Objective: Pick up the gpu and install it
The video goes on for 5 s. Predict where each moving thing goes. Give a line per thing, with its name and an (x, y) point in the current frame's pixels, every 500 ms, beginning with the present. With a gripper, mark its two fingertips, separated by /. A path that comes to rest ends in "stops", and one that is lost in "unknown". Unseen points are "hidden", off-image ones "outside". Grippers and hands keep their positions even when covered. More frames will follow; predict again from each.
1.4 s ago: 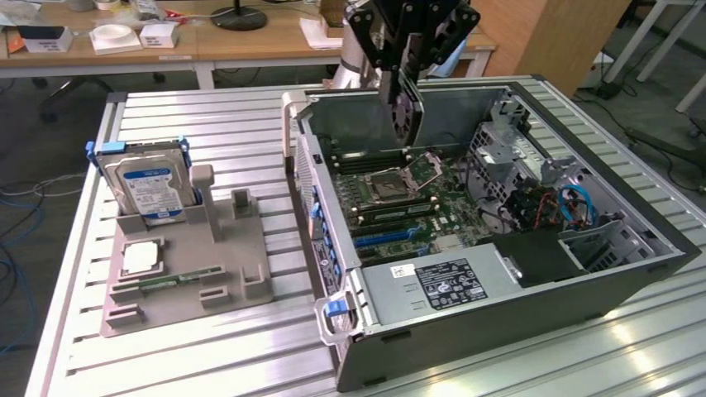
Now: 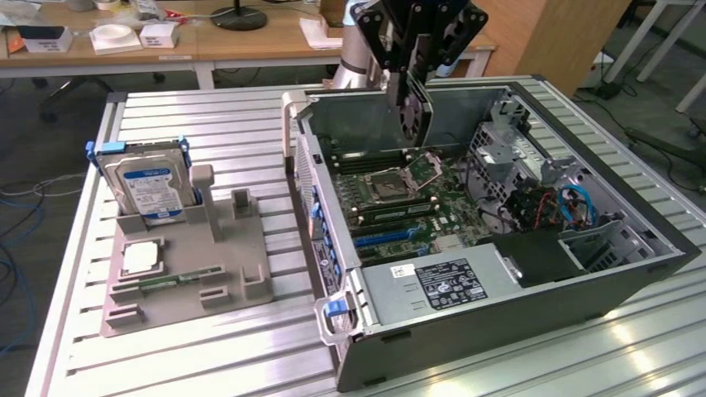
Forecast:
graphics card with black fan: (409, 100) (413, 100) (418, 100) (422, 99) (426, 99) (430, 98) (434, 98) (438, 98) (442, 97) (447, 97) (451, 96)
gripper: (410, 102)/(396, 103) (413, 103)/(398, 104) (416, 102)/(402, 103) (421, 102)/(407, 103) (426, 101)/(412, 102) (430, 101)/(417, 102) (434, 100)/(421, 101) (439, 100)/(425, 101) (442, 100)/(428, 101) (445, 100)/(431, 101) (451, 99)/(437, 100)

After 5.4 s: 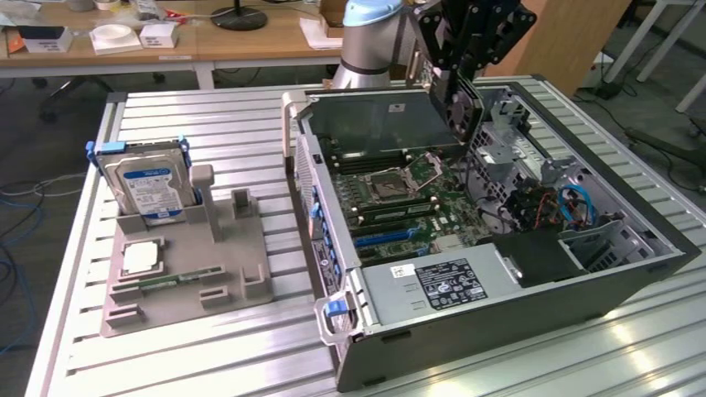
graphics card with black fan: (455, 96) (458, 95) (461, 95) (465, 95) (471, 94) stops
gripper: (456, 99)/(442, 100) (460, 98)/(446, 99) (464, 98)/(451, 99) (468, 98)/(455, 99) (475, 97)/(463, 98) stops

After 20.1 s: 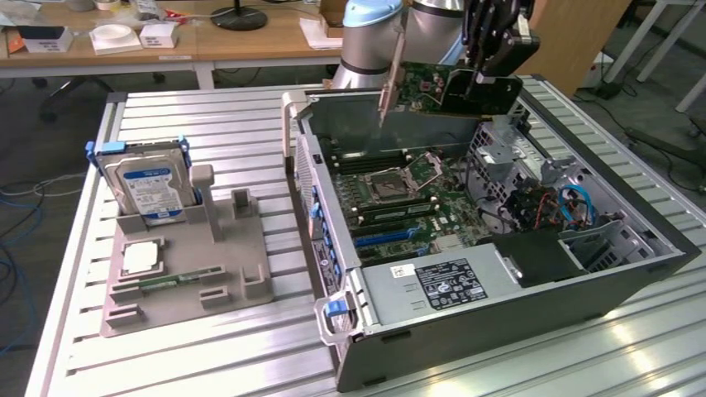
graphics card with black fan: (452, 89) (452, 89) (452, 90) (451, 90) (451, 91) (451, 92) (451, 92) (450, 95) (449, 100) (448, 105) (447, 109)
gripper: (468, 91)/(472, 99) (467, 91)/(472, 99) (467, 92)/(473, 100) (466, 92)/(473, 100) (466, 92)/(473, 100) (465, 92)/(473, 100) (465, 93)/(473, 101) (465, 93)/(473, 101) (464, 96)/(471, 104) (461, 102)/(469, 110) (462, 108)/(469, 116)

